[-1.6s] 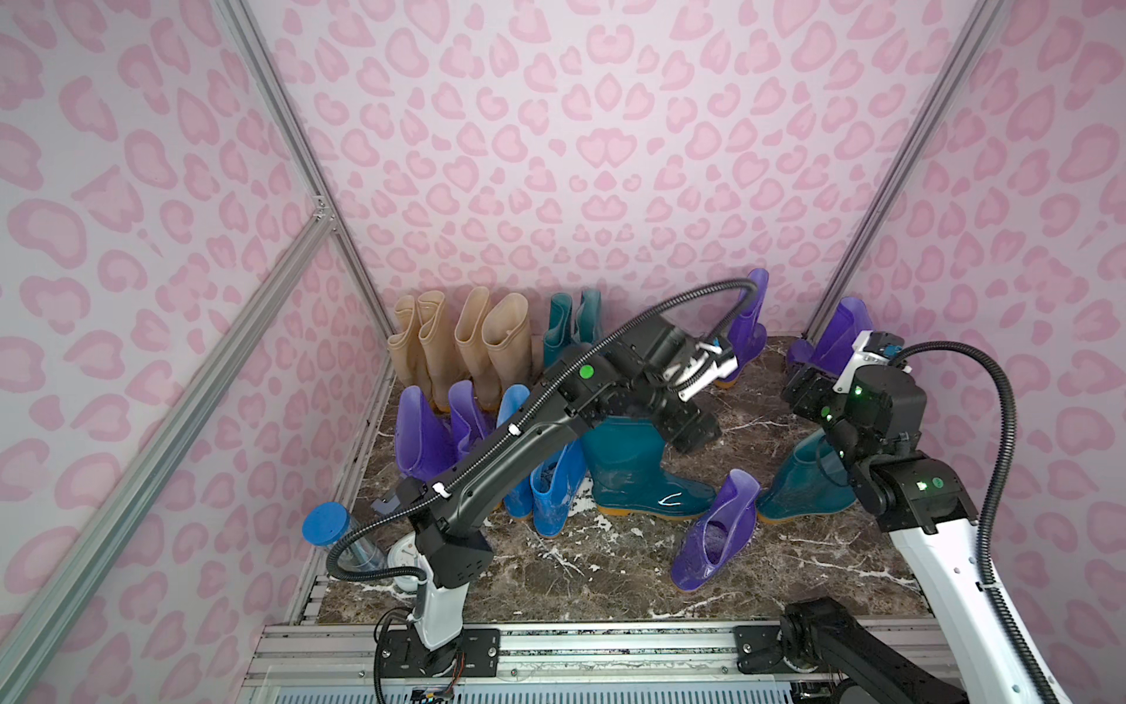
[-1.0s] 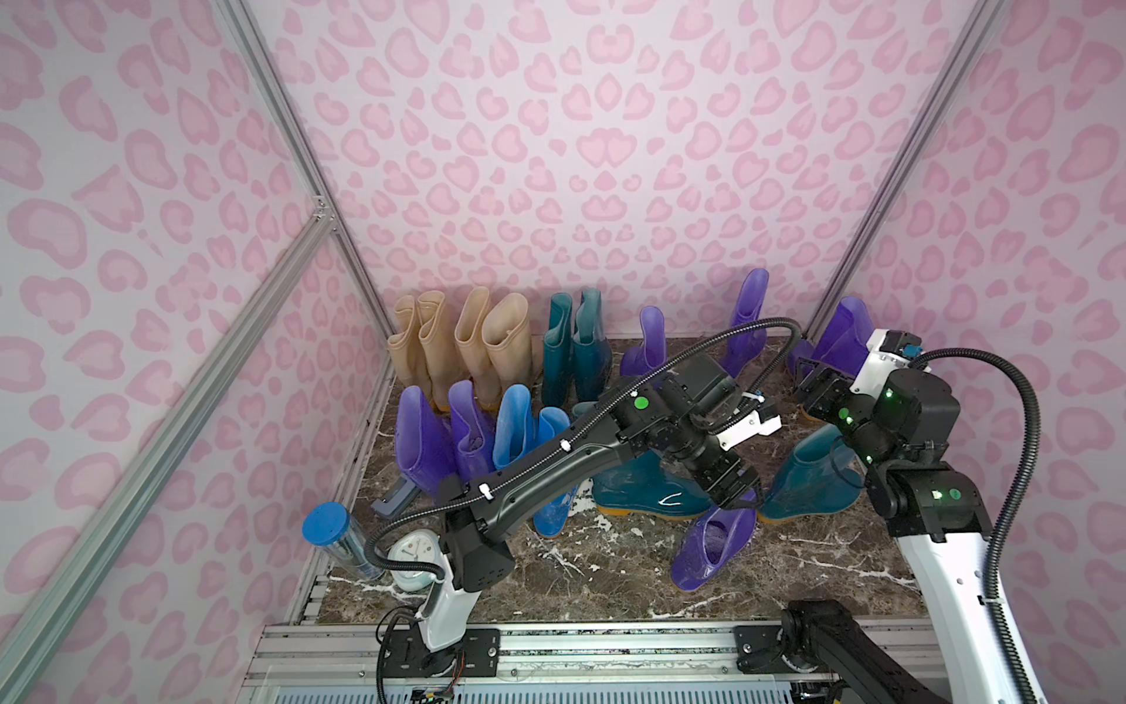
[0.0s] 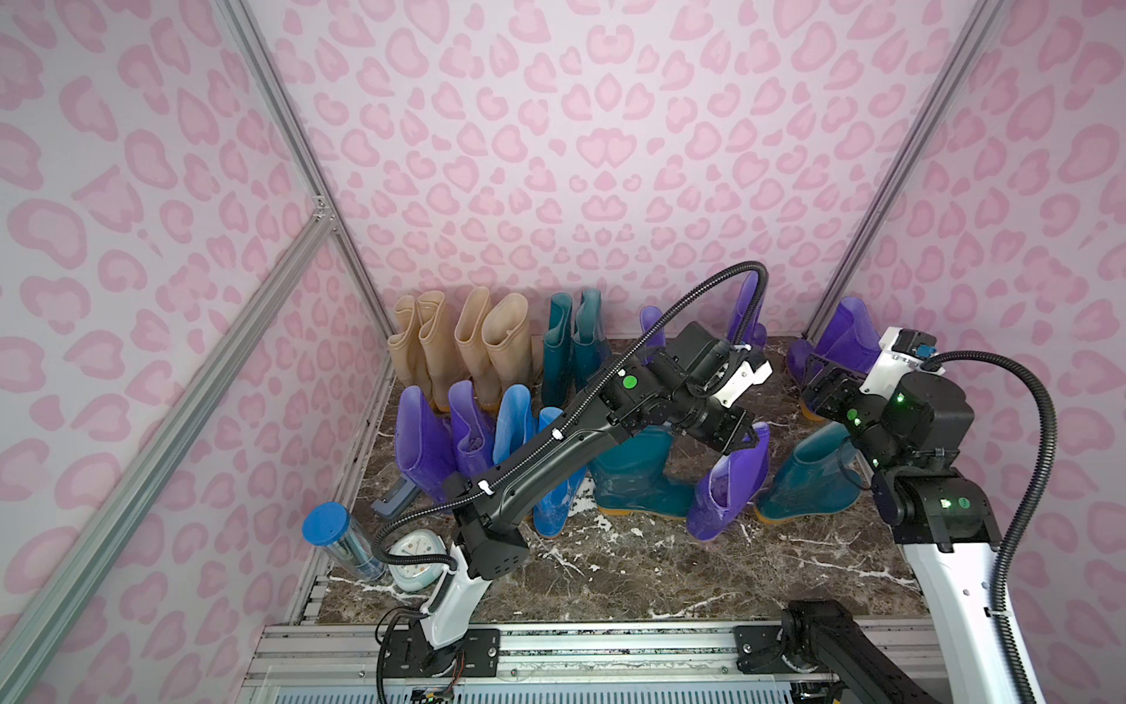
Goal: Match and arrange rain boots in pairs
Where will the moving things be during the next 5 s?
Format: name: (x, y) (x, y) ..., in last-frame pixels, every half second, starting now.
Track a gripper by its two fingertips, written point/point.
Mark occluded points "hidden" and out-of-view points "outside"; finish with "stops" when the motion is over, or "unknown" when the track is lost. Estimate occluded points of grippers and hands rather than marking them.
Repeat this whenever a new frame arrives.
purple rain boot: (728, 484) (730, 429) (704, 391) (704, 392) (700, 388) (700, 386) (700, 382) (699, 380) (695, 366) stops
robot's left gripper: (753, 440)/(756, 442) (753, 386)/(756, 387) (716, 348)/(719, 348) (712, 349)/(715, 349) (707, 345)/(710, 345) (700, 315)/(736, 320) (628, 315)/(670, 320) (640, 344)/(669, 347) (638, 342)/(666, 346) (640, 346)/(661, 348) (657, 340)/(658, 340)
robot's right gripper: (810, 356)/(850, 372) (808, 358)/(847, 374) (801, 357)/(839, 372) (790, 355)/(823, 369) (785, 354)/(818, 367) (747, 344)/(784, 354) (704, 328)/(748, 331) (706, 330)/(714, 330) (693, 316)/(695, 316) stops

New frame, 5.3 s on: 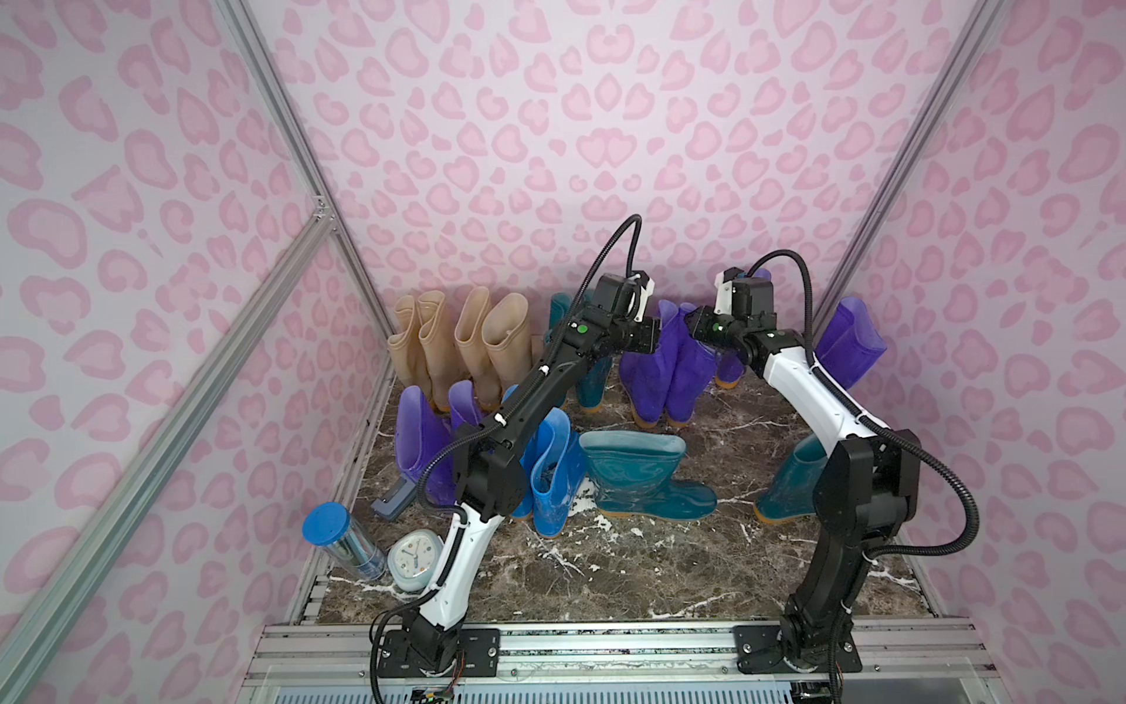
teal rain boot: (642, 477) (642, 477) (642, 477) (642, 477) (642, 477) (642, 477) (648, 492) (649, 483) (647, 473) (635, 476) (621, 464)
robot's left gripper: (657, 332)/(658, 332) (638, 322)/(668, 326) (646, 361)/(678, 389) (620, 422)/(641, 471) (622, 406)/(643, 455) (625, 425)/(641, 462) (653, 467)/(653, 468) (651, 453)/(653, 454) (645, 440)/(647, 441) (641, 444)/(644, 444) (635, 434)/(638, 433)
robot's right gripper: (685, 317)/(694, 320) (689, 307)/(711, 315) (713, 315)/(741, 324) (749, 353)/(788, 363) (765, 363)/(807, 373) (789, 356)/(833, 368) (791, 361)/(834, 374) (795, 359)/(835, 373) (799, 347)/(837, 364) (797, 350)/(833, 367) (796, 356)/(833, 373)

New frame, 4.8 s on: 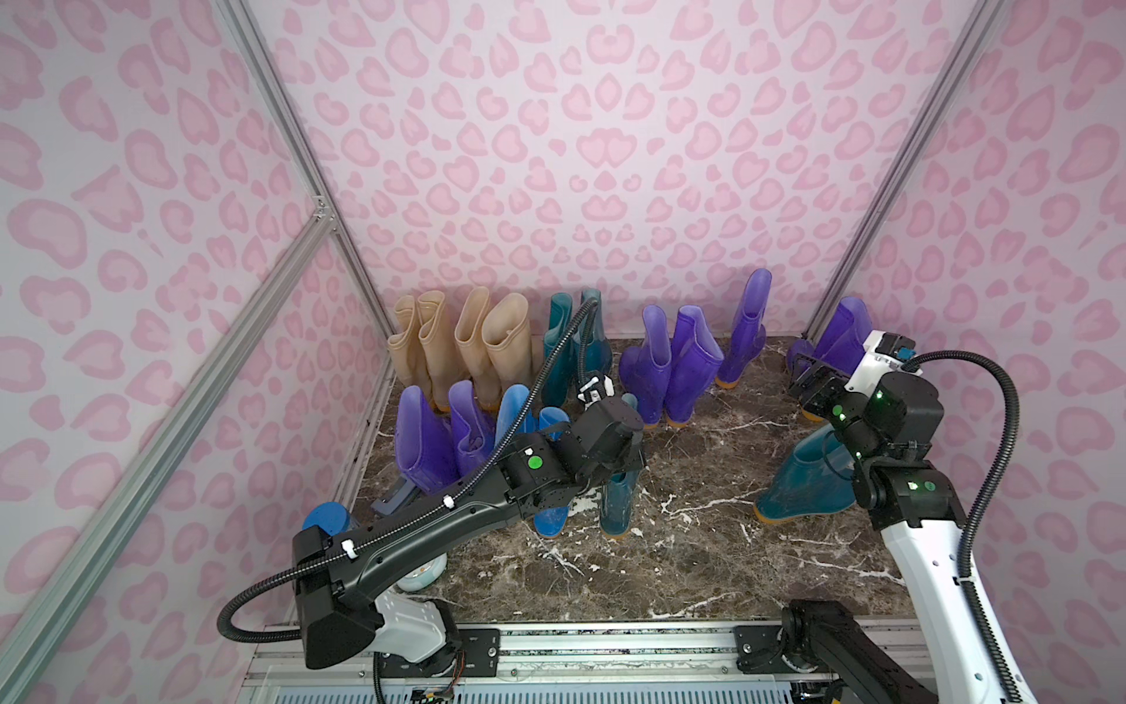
teal rain boot: (813, 477) (813, 477) (813, 477) (813, 477) (783, 462) (732, 432) (748, 443) (678, 467) (671, 461) stops
robot's left gripper: (630, 435)/(633, 435) (644, 429)/(647, 428) (613, 432)/(655, 423) (556, 373)/(603, 372) (505, 378)/(546, 375) stops
robot's right gripper: (796, 356)/(833, 372) (799, 358)/(836, 375) (818, 373)/(864, 398) (835, 401)/(879, 436) (816, 411)/(819, 413) (769, 387)/(771, 387) (731, 391)/(733, 391) (680, 414)/(681, 414) (664, 409)/(666, 409) (661, 413)/(668, 412) (722, 330)/(754, 334)

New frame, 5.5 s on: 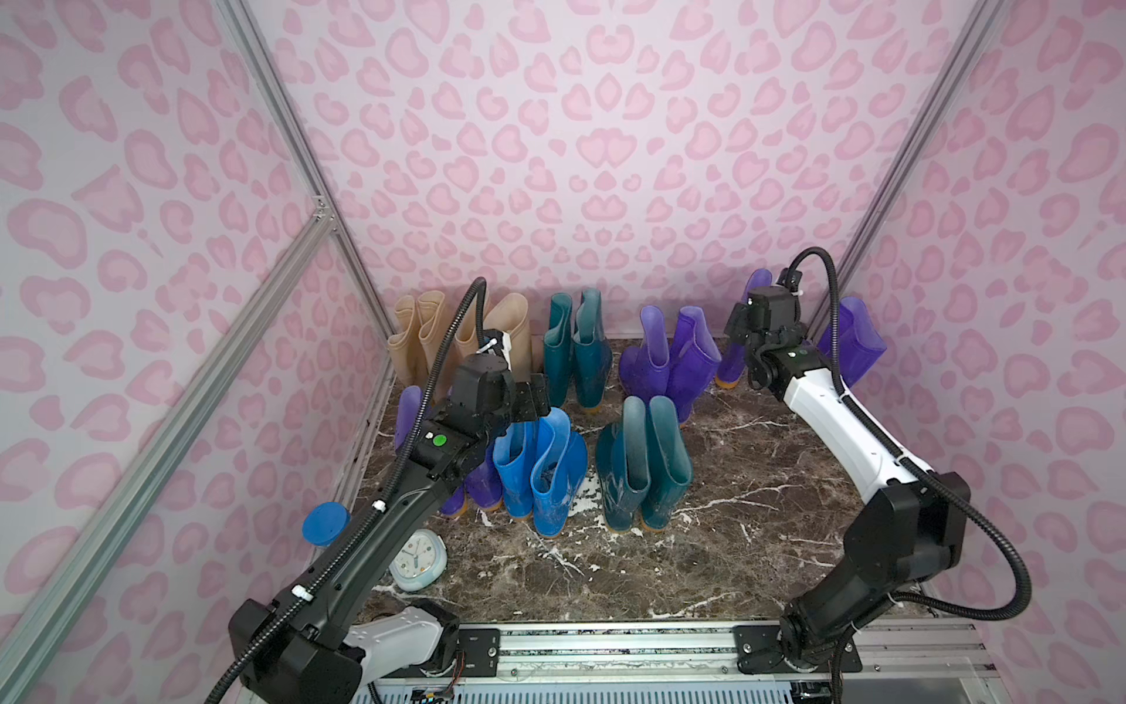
purple rain boot: (744, 329) (744, 329) (745, 329) (744, 331) (737, 347) (731, 361) stops
purple rain boot: (836, 357) (836, 357) (836, 357) (836, 357) (836, 357) (836, 357) (836, 357) (836, 357) (832, 357) (809, 361) (788, 367)
robot's left gripper: (506, 383)/(547, 379) (513, 382)/(553, 379) (517, 383)/(555, 381) (515, 382)/(554, 380) (518, 381)/(555, 379) (523, 383)/(559, 381) (529, 383)/(565, 382) (554, 386)/(588, 391) stops
robot's right gripper: (744, 311)/(785, 325) (733, 348)/(769, 359) (753, 330)/(794, 346) (761, 321)/(767, 323) (752, 338)/(754, 338) (748, 362)/(749, 362) (760, 355)/(789, 360) (853, 323)/(902, 350) (857, 328)/(896, 348) (844, 325)/(847, 326) (803, 341)/(805, 342)

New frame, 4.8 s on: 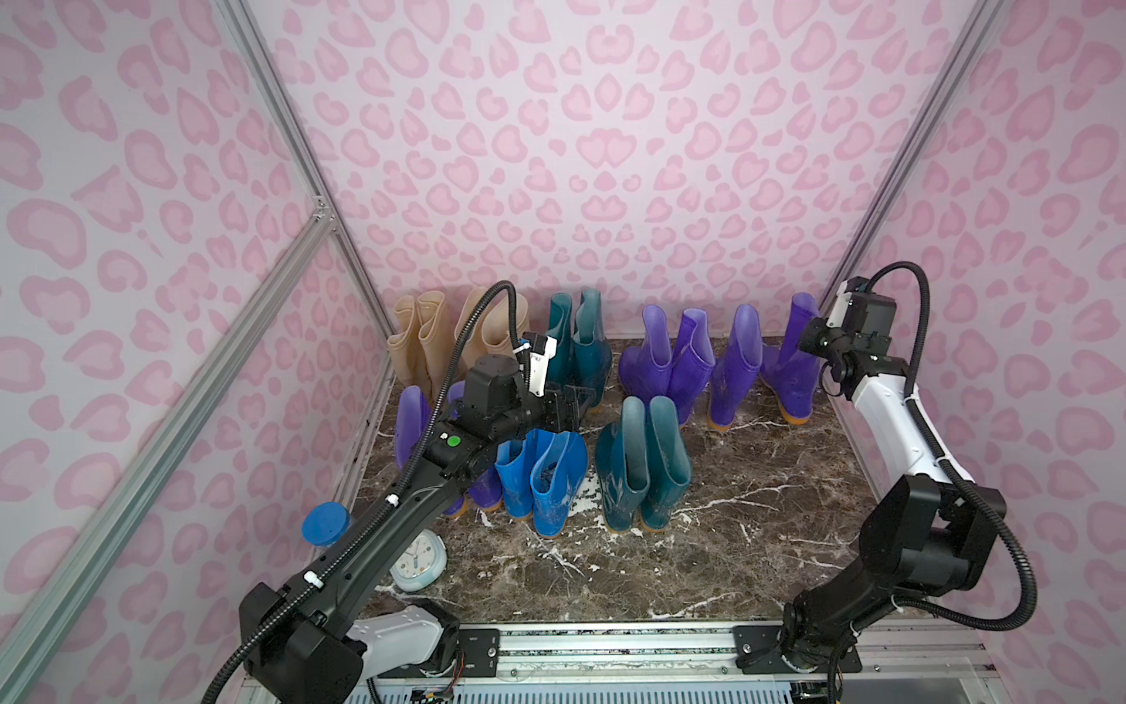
teal rain boot: (623, 463) (623, 463) (623, 463) (623, 463) (623, 463) (623, 463) (623, 463) (623, 463) (630, 463) (651, 464) (684, 466)
teal rain boot: (665, 463) (665, 463) (665, 463) (665, 463) (665, 463) (665, 463) (664, 463) (661, 463) (665, 463) (685, 465) (720, 470)
purple rain boot: (795, 363) (776, 375) stops
robot's left gripper: (562, 387)/(595, 394) (560, 385)/(593, 392) (559, 384)/(592, 391) (558, 383)/(591, 391) (557, 383)/(591, 391) (545, 376)/(582, 385) (520, 370)/(562, 376) stops
robot's right gripper: (812, 326)/(815, 327) (787, 348)/(789, 349) (776, 340)/(778, 342) (784, 347)/(786, 349) (786, 337)/(799, 349) (745, 308)/(780, 319) (641, 407)/(680, 404) (621, 435)/(660, 433) (642, 425)/(654, 424) (686, 416)/(690, 416) (708, 423)/(712, 423)

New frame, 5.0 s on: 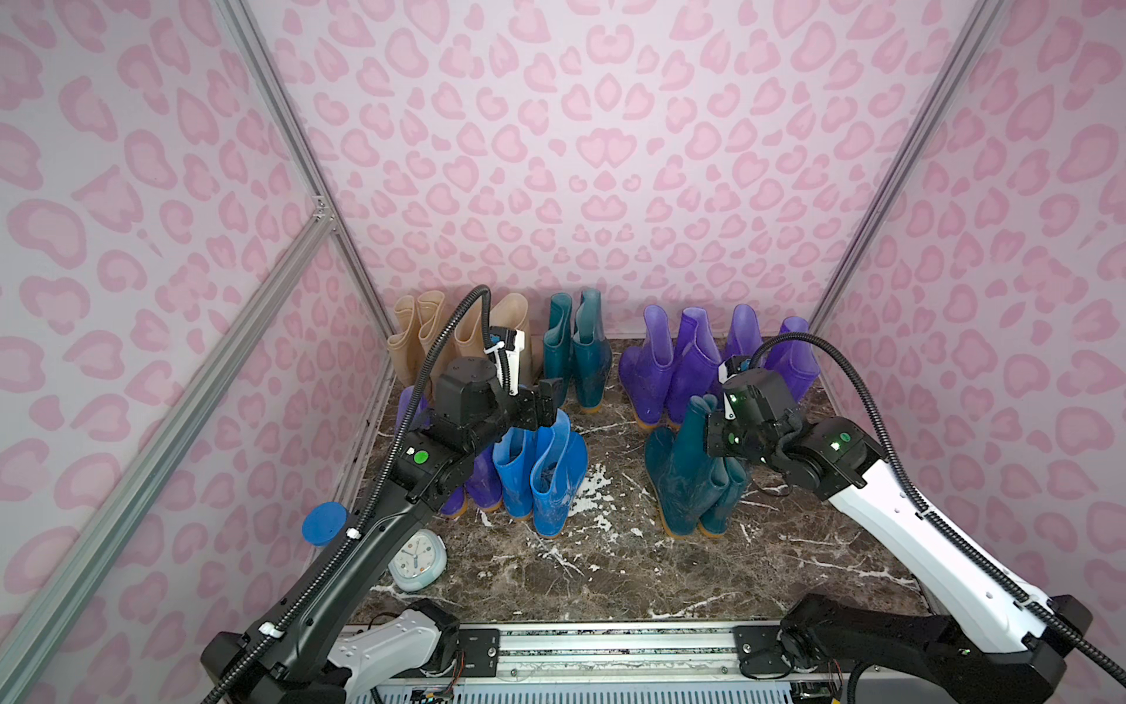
blue rain boot: (517, 463) (517, 463) (517, 463) (521, 463) (521, 463) (544, 464) (567, 464) (582, 464) (586, 461) stops
blue rain boot: (556, 472) (556, 472) (556, 472) (556, 472) (556, 472) (579, 473) (602, 474) (617, 473) (621, 468) (630, 463) (631, 463)
robot's left gripper: (520, 375)/(562, 382) (512, 381)/(565, 392) (495, 426)/(547, 444) (532, 436)/(547, 441) (527, 428)/(566, 441) (547, 442)/(548, 443) (595, 437)/(598, 438) (590, 431)/(594, 432) (610, 434)/(613, 434) (610, 430)/(641, 429) (467, 407)/(523, 399)
robot's right gripper: (708, 423)/(712, 423) (701, 423)/(725, 423) (710, 379)/(758, 380) (721, 377)/(768, 377) (721, 373)/(767, 374) (719, 376)/(764, 376) (722, 372)/(767, 373) (722, 374)/(767, 375) (722, 378)/(766, 379) (725, 380)/(770, 381) (717, 374)/(760, 374)

